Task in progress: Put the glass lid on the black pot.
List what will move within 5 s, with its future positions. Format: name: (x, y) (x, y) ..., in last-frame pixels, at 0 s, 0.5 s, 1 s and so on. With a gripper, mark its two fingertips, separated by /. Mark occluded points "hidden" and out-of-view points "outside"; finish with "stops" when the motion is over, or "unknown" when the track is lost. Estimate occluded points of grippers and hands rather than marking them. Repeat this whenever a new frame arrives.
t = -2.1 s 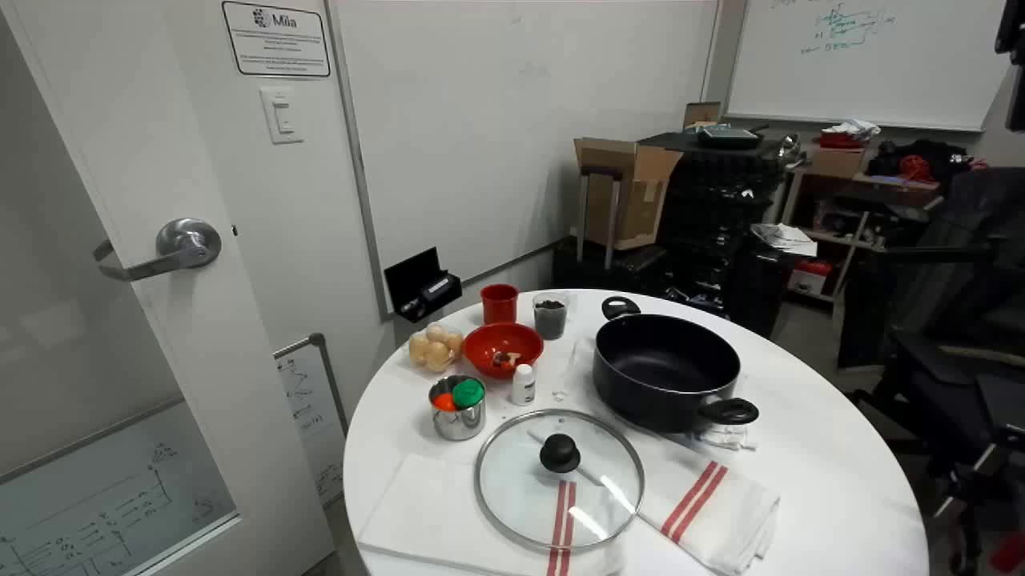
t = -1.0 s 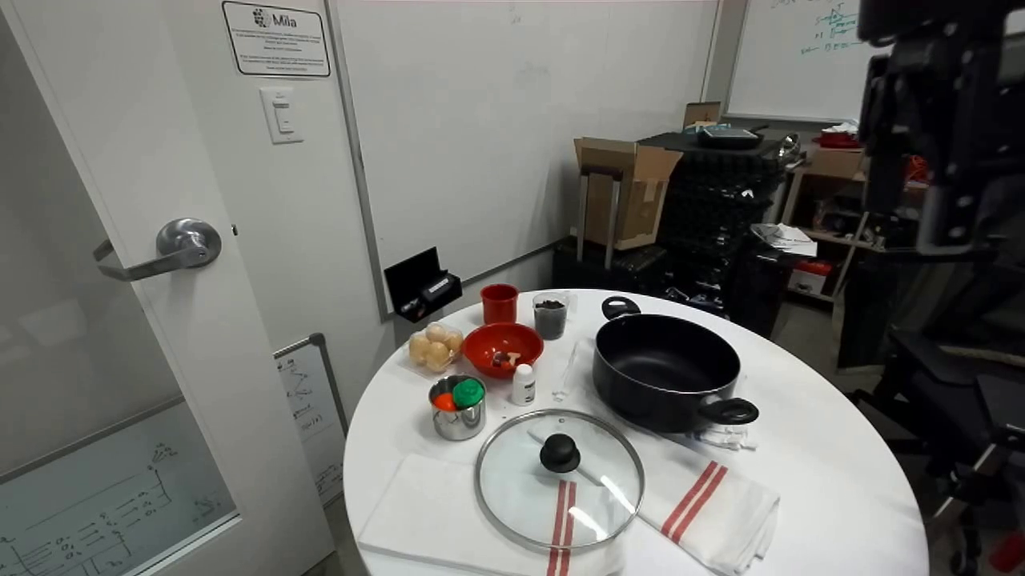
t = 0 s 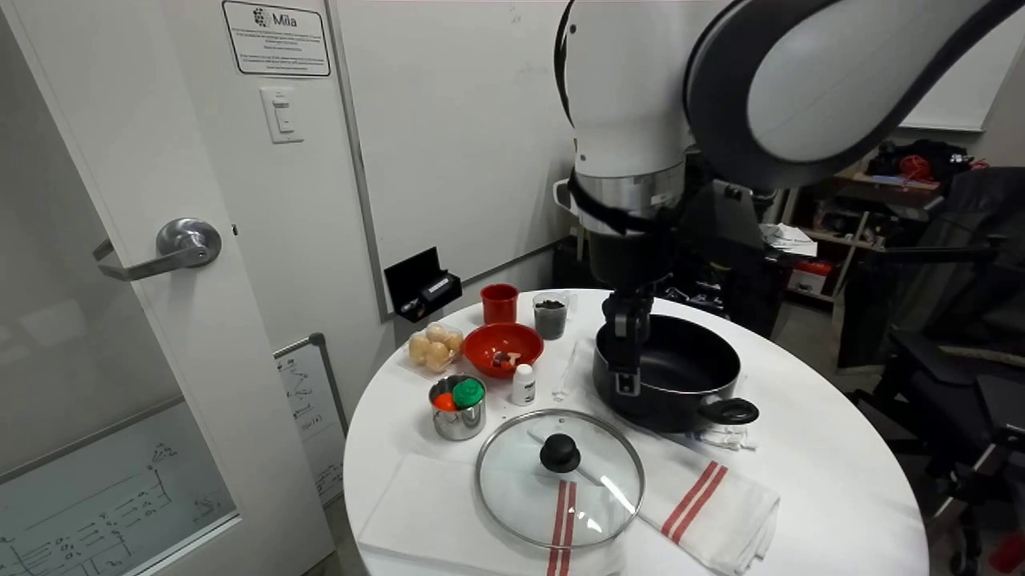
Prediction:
glass lid with black knob: (559, 477) (559, 477) (559, 477) (559, 477) (559, 477) (559, 477) (557, 472) (554, 465) (551, 458) (564, 437) (588, 413)
gripper: (640, 340)/(629, 391) (609, 382)/(593, 432) (596, 415)/(580, 463) (581, 424)/(564, 468) (571, 428)/(551, 470) (574, 434)/(555, 474) (565, 442)/(554, 464) (561, 440)/(550, 462) (556, 427)/(545, 449) (567, 401)/(556, 423) (593, 376)/(576, 395)

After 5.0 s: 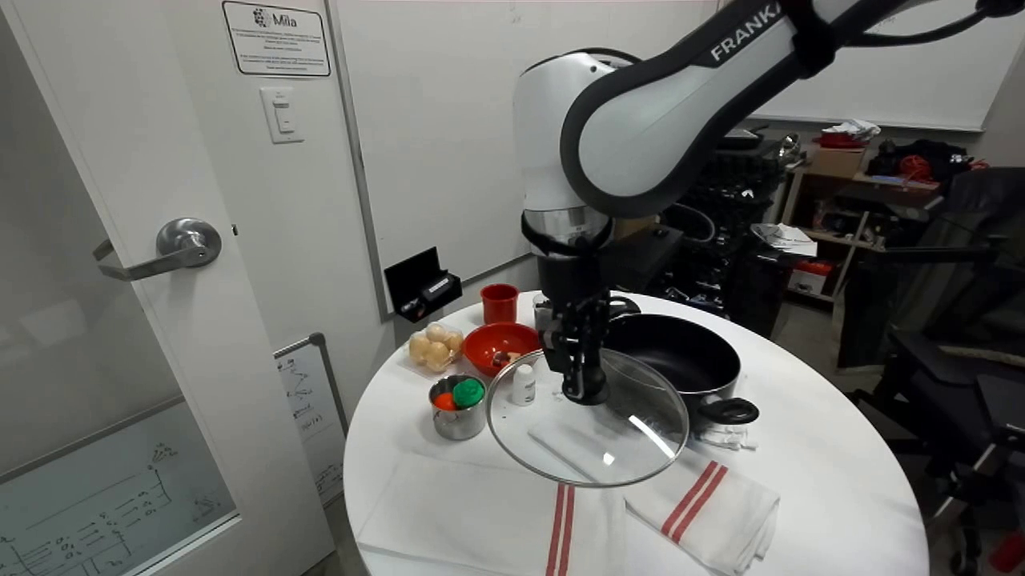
glass lid with black knob: (588, 413) (617, 390) (644, 369) (664, 353) (676, 345) (680, 345) (679, 347) stops
gripper: (593, 376)/(576, 395) (630, 356)/(608, 369) (657, 343)/(633, 351) (675, 331)/(648, 334) (690, 322)/(662, 324) (695, 325)/(666, 326) (693, 330)/(665, 328) stops

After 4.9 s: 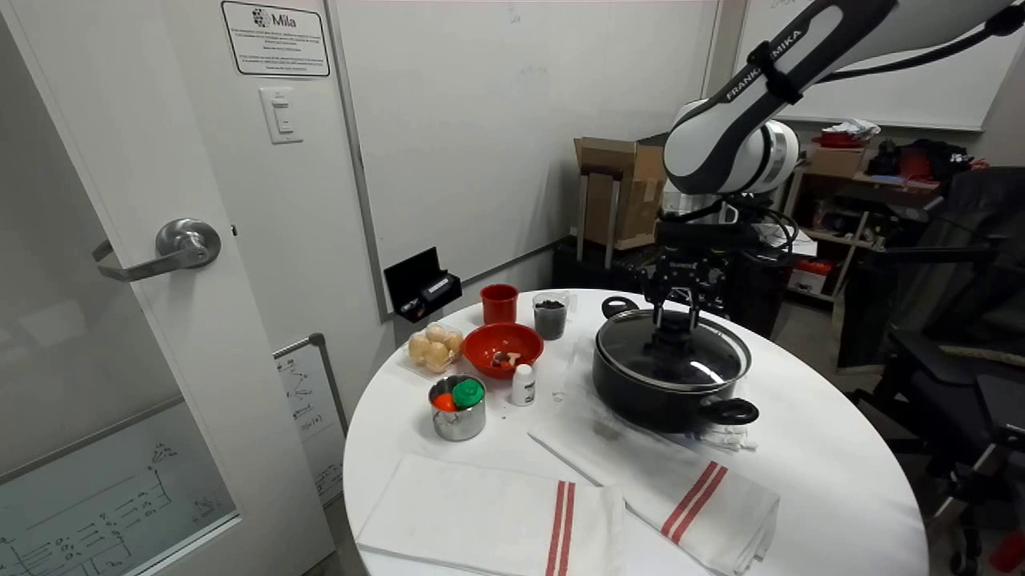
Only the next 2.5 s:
gripper: (689, 331)/(661, 328) (684, 331)/(656, 328) (681, 332)/(654, 329) (685, 330)/(650, 326) (690, 323)/(639, 317) (690, 323)/(639, 316)

